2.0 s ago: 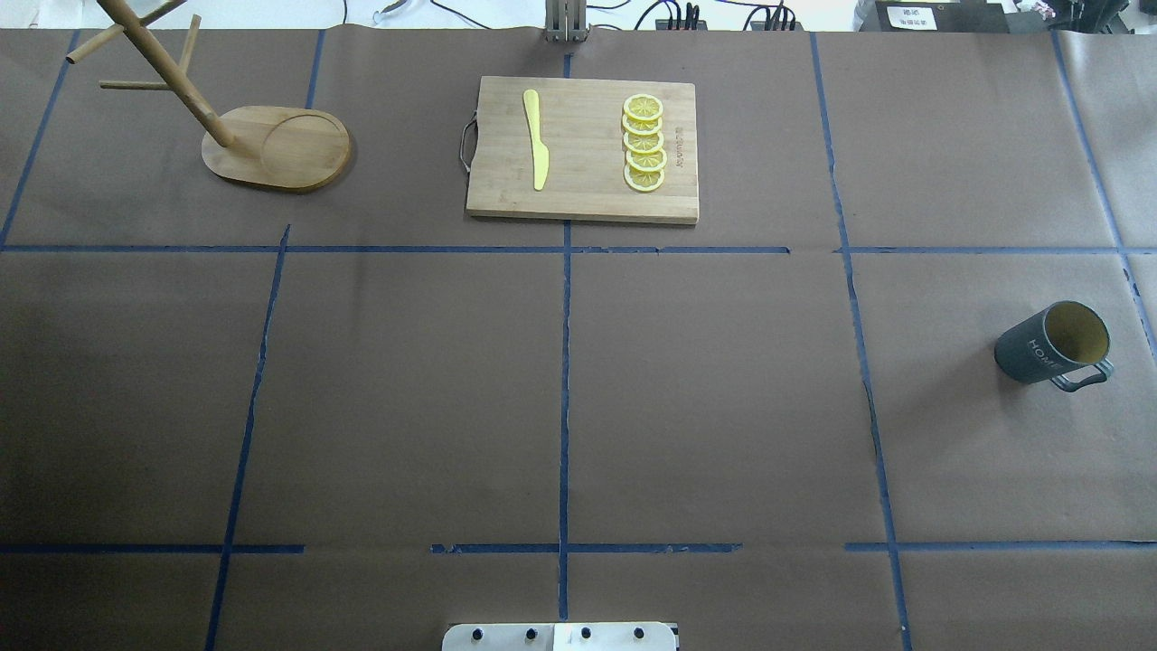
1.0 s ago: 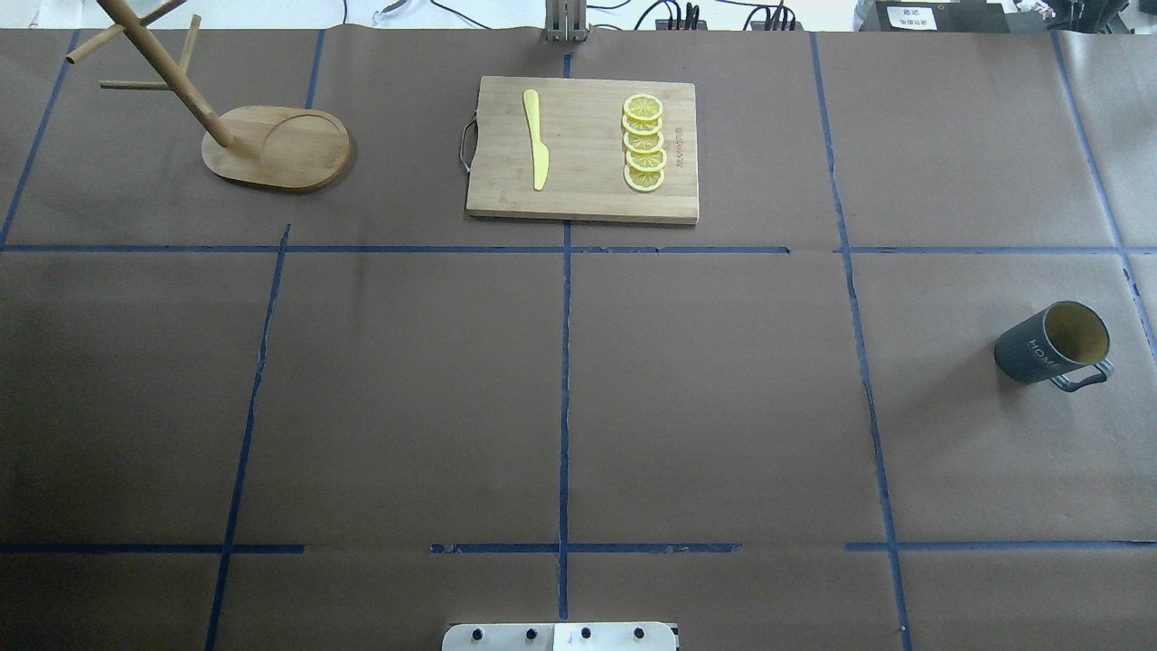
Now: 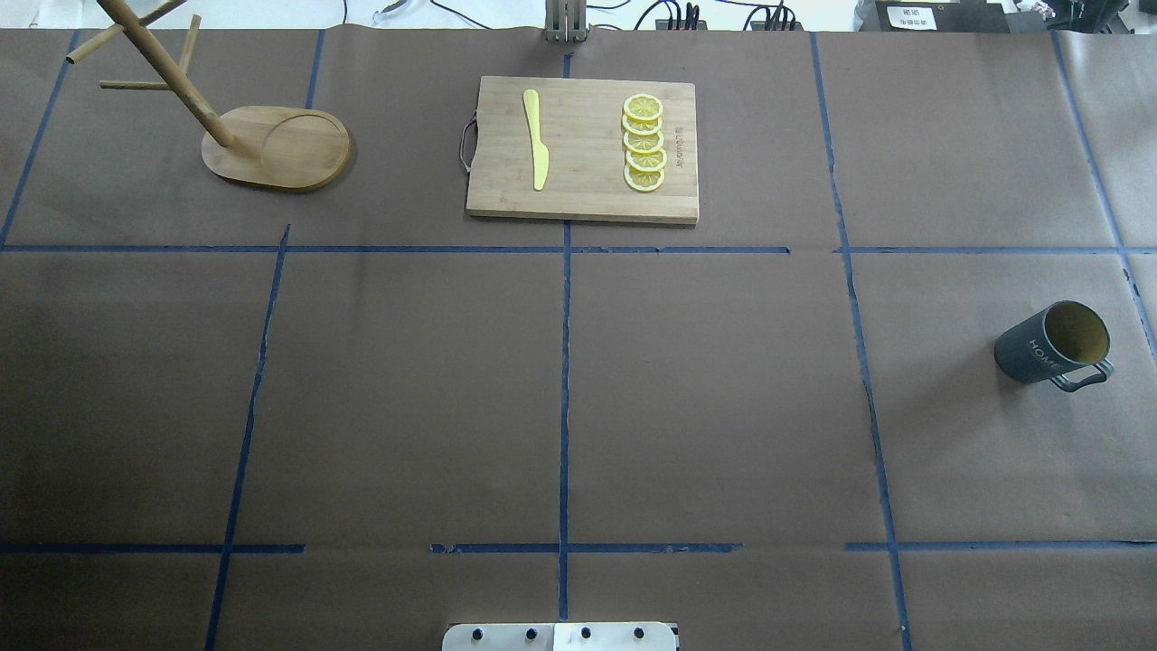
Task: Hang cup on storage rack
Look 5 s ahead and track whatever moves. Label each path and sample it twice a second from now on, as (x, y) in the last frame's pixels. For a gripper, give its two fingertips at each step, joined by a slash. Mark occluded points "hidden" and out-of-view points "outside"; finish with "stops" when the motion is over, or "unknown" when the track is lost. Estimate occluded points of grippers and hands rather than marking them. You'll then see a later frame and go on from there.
dark teal mug: (1052, 345) (1052, 345) (1052, 345) (1052, 345) (1052, 345) (1052, 339) (1042, 310) (983, 252) (785, 253) (651, 279) (580, 301)
robot's right gripper: outside outside (1102, 305)/outside (1075, 318)/(1143, 316) (1066, 330)/(1131, 327) (1079, 332)/(1097, 331) (1098, 309)/(1101, 309) (1031, 244)/(1035, 245) (823, 259)/(826, 261) (668, 300)/(670, 302) (597, 323)/(598, 325)

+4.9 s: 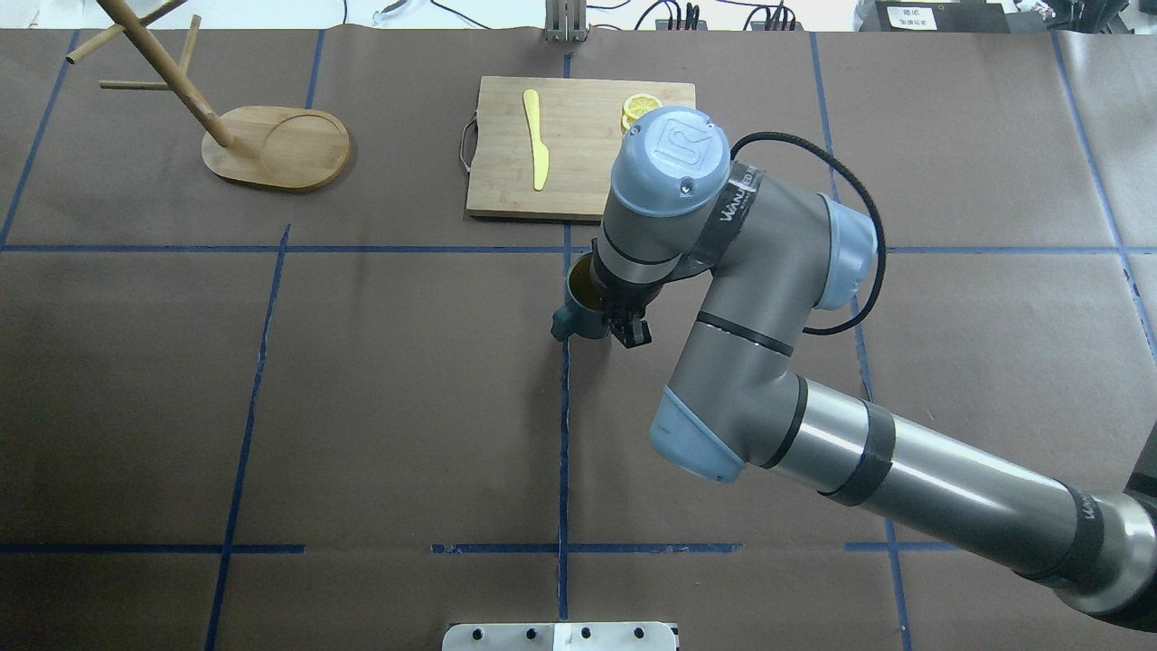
dark teal mug: (588, 298) (560, 311) (560, 325) stops
robot's left gripper: outside outside outside outside outside outside/(20, 276) (176, 248)/(234, 275) (331, 238)/(379, 277) (453, 286)/(493, 332) (487, 332)/(527, 380) (501, 349)/(539, 393)
robot's right gripper: (611, 317)/(612, 320) (571, 333)/(571, 336) (568, 347)/(569, 357) (564, 314)/(575, 375) (608, 249)/(632, 319) (722, 171)/(765, 235) (826, 150)/(893, 194) (890, 149)/(971, 167) (927, 157)/(1007, 156) (953, 169)/(1030, 160) (955, 170)/(1033, 162)

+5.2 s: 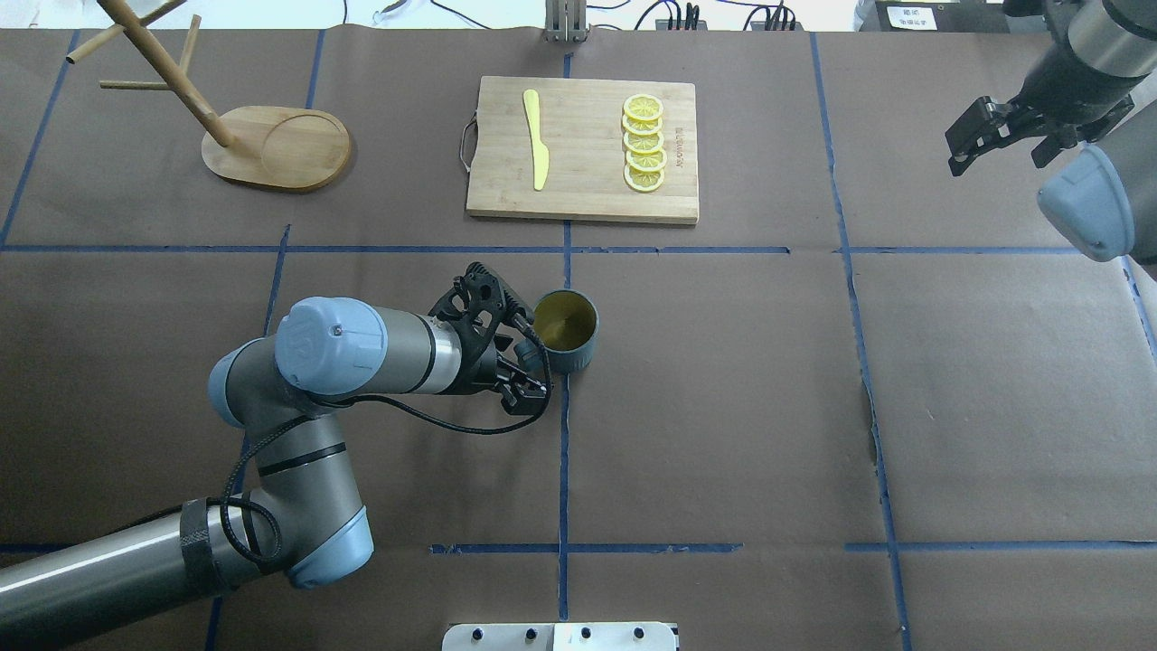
dark teal mug: (560, 333) (560, 333) (566, 323) (554, 270) (502, 194) (442, 117) (373, 36) hidden hidden hidden hidden
robot's left gripper: (506, 347)/(543, 388) (510, 344)/(543, 381) (527, 355)/(537, 365) (526, 312)/(537, 321) (486, 235)/(498, 236) (433, 169)/(443, 162) (363, 74)/(371, 62) (338, 16)/(343, 1) outside outside outside
robot's right gripper: (956, 170)/(1033, 162) (955, 169)/(1032, 161) (954, 169)/(1032, 161) (964, 158)/(1043, 151) (1031, 140)/(1108, 130) (1075, 136)/(1151, 124) (1080, 132)/(1155, 121) (1081, 127)/outside (1083, 123)/outside stops

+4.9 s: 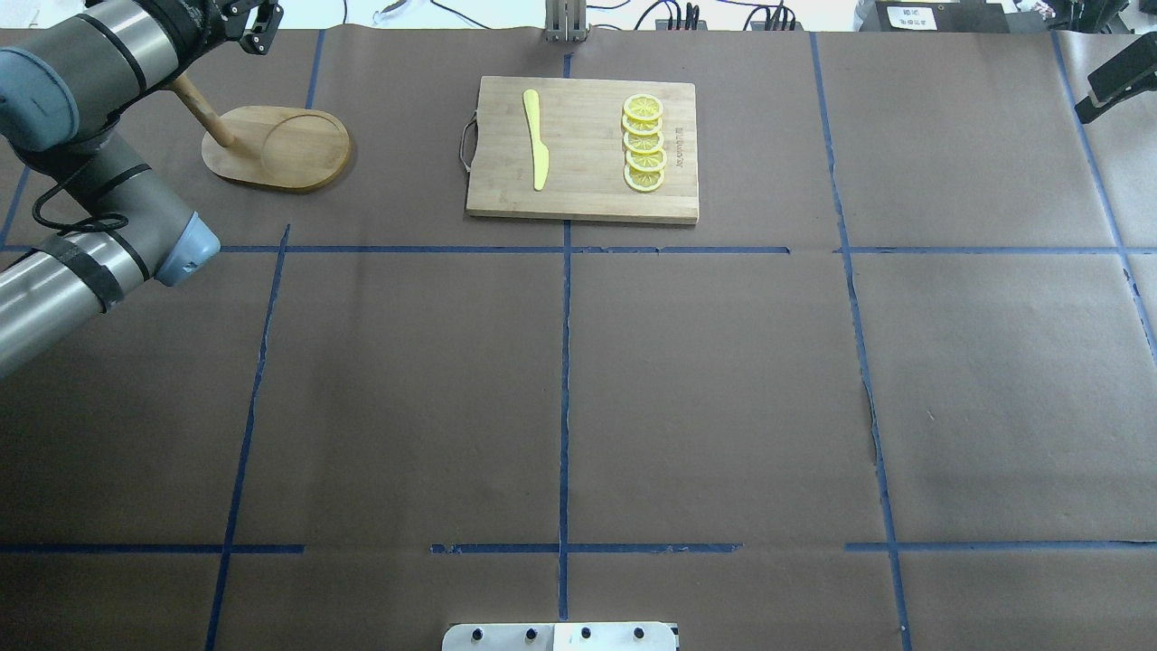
dark teal mug: hidden hidden hidden hidden (235, 4) (223, 7) (216, 11) (211, 15) (206, 18) stops
robot's left gripper: outside outside outside outside outside outside (219, 5)/outside (219, 11)/outside (215, 16)/(200, 1) (214, 19)/(199, 4) (219, 32)/outside

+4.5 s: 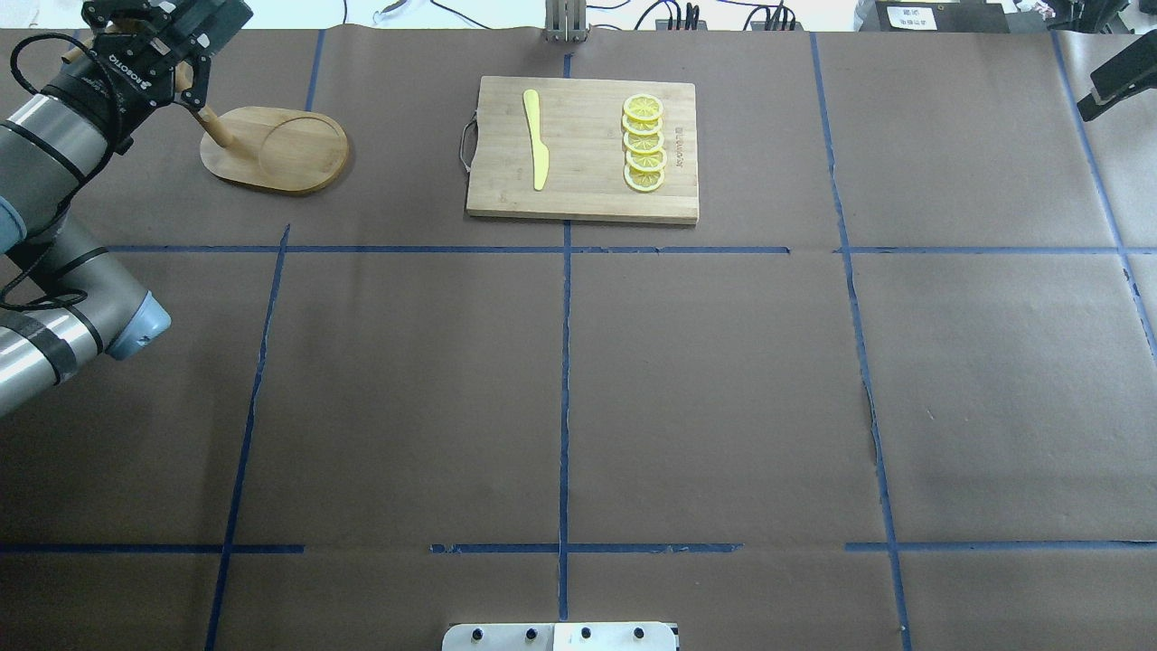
robot's left gripper: (214, 19)/(199, 3) (218, 29)/outside (224, 50)/outside (214, 43)/outside (171, 45)/outside (113, 32)/outside (48, 5)/outside outside outside outside outside
robot's right gripper: (1085, 113)/outside (1086, 114)/outside (1086, 114)/outside (1086, 114)/outside (1085, 114)/outside (1085, 114)/outside (1092, 117)/outside (1131, 121)/outside outside outside outside

